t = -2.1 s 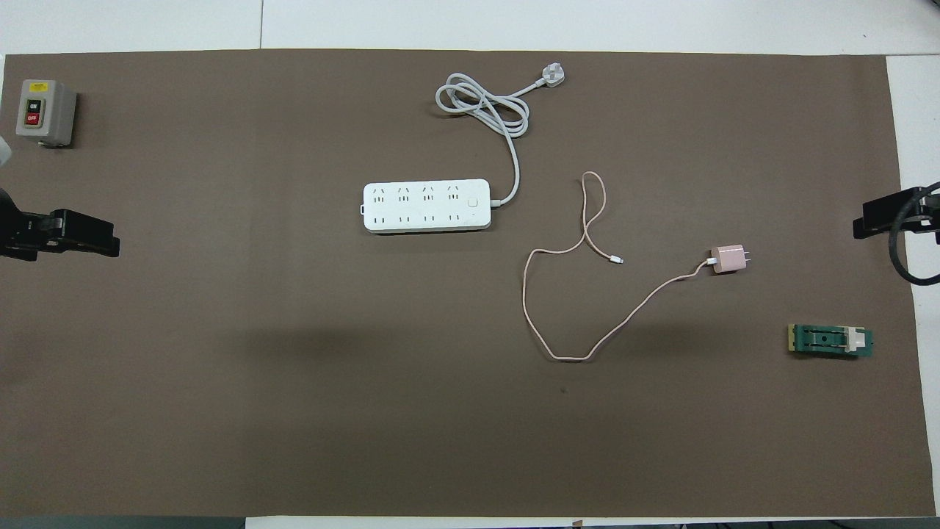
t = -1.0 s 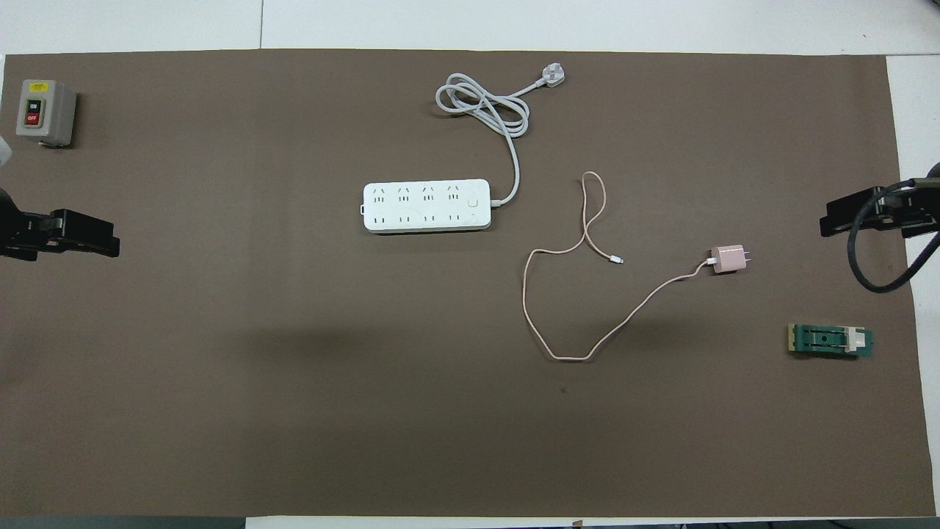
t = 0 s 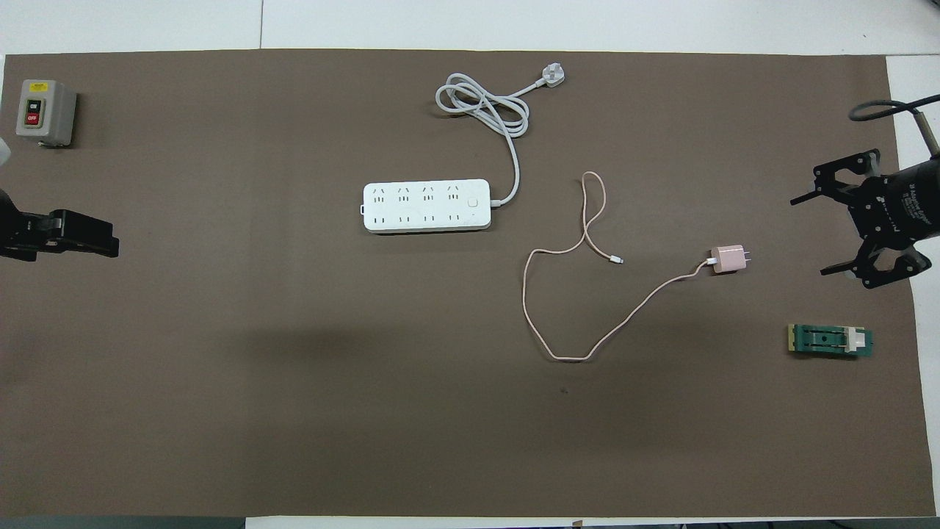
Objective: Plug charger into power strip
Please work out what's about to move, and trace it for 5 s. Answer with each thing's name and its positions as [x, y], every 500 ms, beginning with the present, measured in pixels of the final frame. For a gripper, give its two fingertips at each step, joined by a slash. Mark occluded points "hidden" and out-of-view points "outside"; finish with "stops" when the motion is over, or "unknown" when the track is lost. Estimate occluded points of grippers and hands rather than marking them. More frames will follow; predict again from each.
pink charger with cable: [728, 259] [728, 259] [728, 259] [728, 259] [728, 259] [728, 259] [728, 259] [728, 259] [728, 259] [726, 260] [703, 237]
robot's left gripper: [109, 248]/[31, 252] [111, 252]/[34, 256] [165, 253]/[103, 261] [234, 264]/[193, 279] [296, 273]/[285, 287] [372, 276]/[366, 287] [403, 273]/[406, 279] [410, 259]/[421, 267] [411, 246]/[421, 255] [422, 246]/[427, 256] [426, 247]/[430, 256]
robot's right gripper: [824, 267]/[796, 203] [790, 261]/[766, 202] [768, 258]/[743, 205] [756, 258]/[733, 208] [746, 269]/[731, 219] [735, 277]/[723, 227] [738, 285]/[726, 235] [740, 293]/[729, 243] [734, 285]/[727, 250] [727, 272]/[723, 247] [700, 250]/[696, 223]

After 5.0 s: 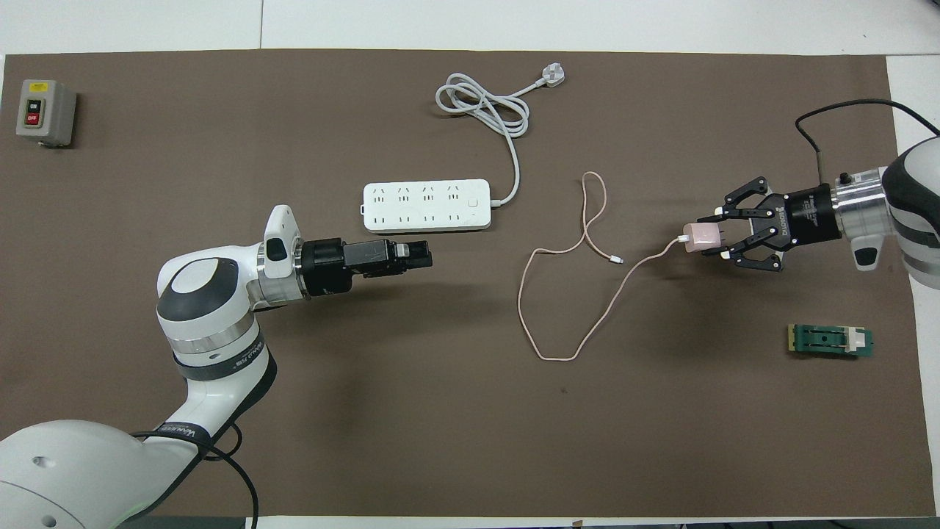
pink charger with cable: [703, 237] [642, 220] [578, 216] [530, 216] [505, 215] [494, 226] [492, 240] stops
robot's left gripper: [426, 247]/[430, 256] [437, 241]/[440, 250] [445, 228]/[446, 237] [468, 217]/[466, 227] [473, 216]/[469, 226] [482, 211]/[474, 221] [487, 211]/[478, 220] [489, 213]/[480, 222] [488, 220]/[480, 230] [488, 227]/[480, 235] [488, 232]/[480, 240]
robot's right gripper: [700, 250]/[696, 223] [639, 236]/[636, 207] [580, 228]/[579, 198] [530, 234]/[531, 204] [507, 233]/[510, 203] [494, 242]/[496, 212] [493, 255]/[495, 225] stops

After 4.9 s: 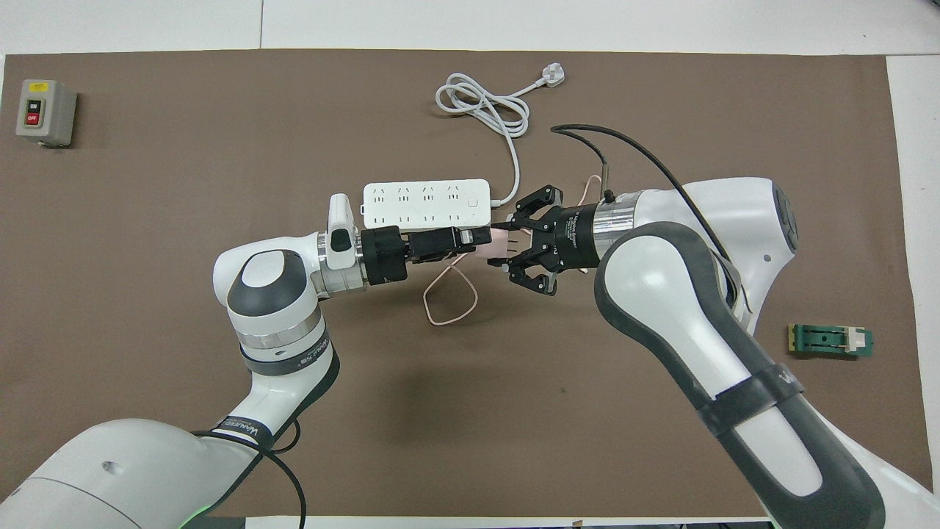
pink charger with cable: [492, 244] [493, 243] [495, 238] [496, 237] [496, 237] [496, 236] [496, 235] [489, 229] [428, 208] [310, 221] [212, 258]
robot's left gripper: [488, 232]/[480, 240] [490, 235]/[482, 243] [490, 239]/[482, 245] [490, 240]/[482, 246] [494, 241]/[487, 246] [497, 241]/[493, 243] [496, 241]/[493, 243] [492, 233]/[489, 235] [429, 208]/[425, 212] [311, 226]/[303, 231] [210, 267]/[195, 273]
robot's right gripper: [492, 259]/[495, 230] [492, 260]/[495, 230] [495, 255]/[498, 225] [495, 254]/[499, 225] [495, 255]/[499, 225] [495, 254]/[499, 224] [495, 254]/[499, 224] [500, 269]/[507, 208] [514, 268]/[517, 205] [616, 264]/[601, 202] [772, 251]/[724, 204]

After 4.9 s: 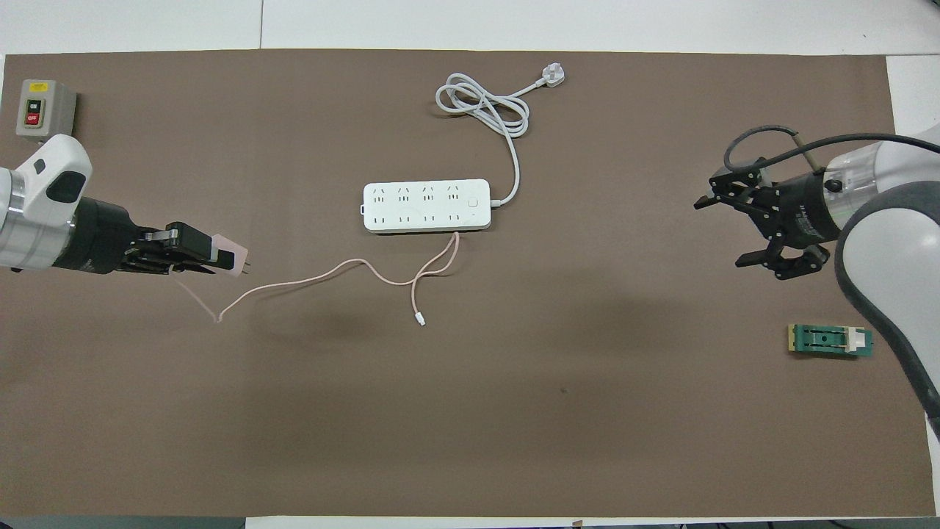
pink charger with cable: [228, 256] [170, 263] [137, 246] [119, 240] [104, 242] [88, 235] [113, 239] [165, 265] [203, 273] hidden hidden
robot's left gripper: [230, 260]/[216, 265] [172, 268]/[153, 274] [126, 249]/[104, 255] [123, 244]/[100, 249] [112, 235]/[92, 250] [87, 223]/[72, 243] [116, 226]/[111, 249] [169, 258]/[166, 281] [212, 253]/[209, 276] [277, 203]/[276, 224] [309, 179]/[310, 198]
robot's right gripper: [738, 257]/[700, 205] [810, 249]/[746, 223] [855, 234]/[784, 213] [881, 251]/[807, 246] [873, 273]/[804, 274] [875, 271]/[807, 270] [885, 266]/[815, 264] [894, 258]/[824, 257] [902, 252]/[830, 251] [911, 252]/[838, 251] [911, 252]/[837, 251]

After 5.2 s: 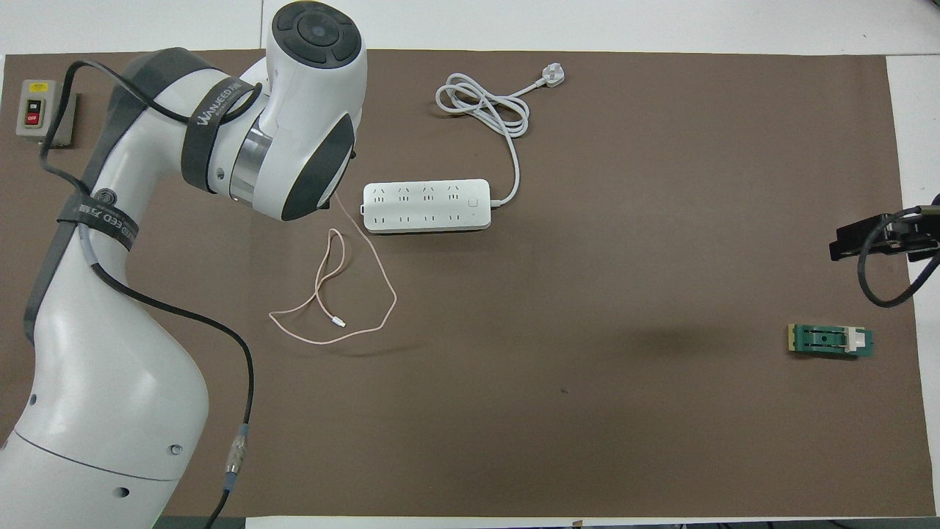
robot's left gripper: [317, 173]/[317, 192] [360, 176]/[361, 195] [368, 195]/[368, 214] [371, 203]/[371, 221] [376, 205]/[376, 223] [378, 204]/[378, 222] [380, 209]/[381, 227] stops

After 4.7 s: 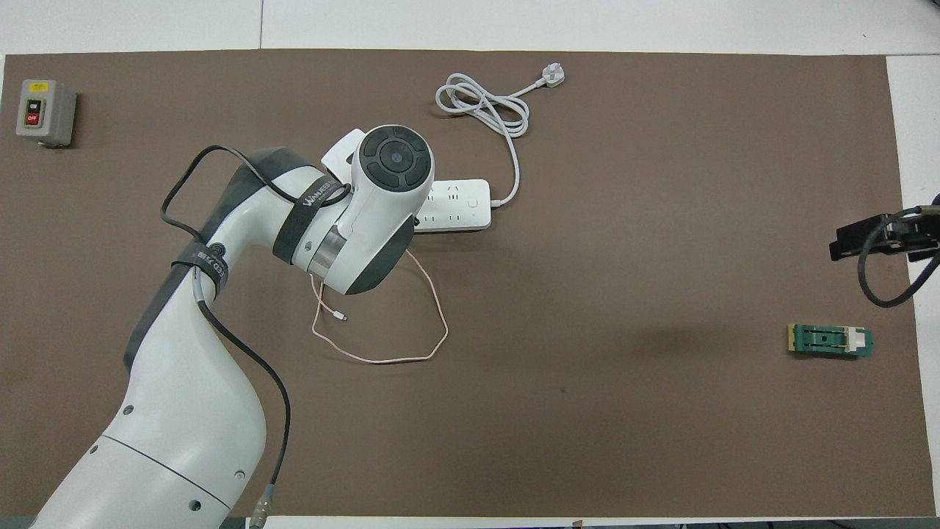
robot's left gripper: [382, 211]/[382, 229] [383, 211]/[383, 229] [383, 211]/[383, 229] [382, 198]/[379, 236] [361, 175]/[359, 222] [317, 157]/[302, 214] [193, 164]/[149, 219] [78, 200]/[5, 233] outside [16, 267]/outside [50, 269]/outside

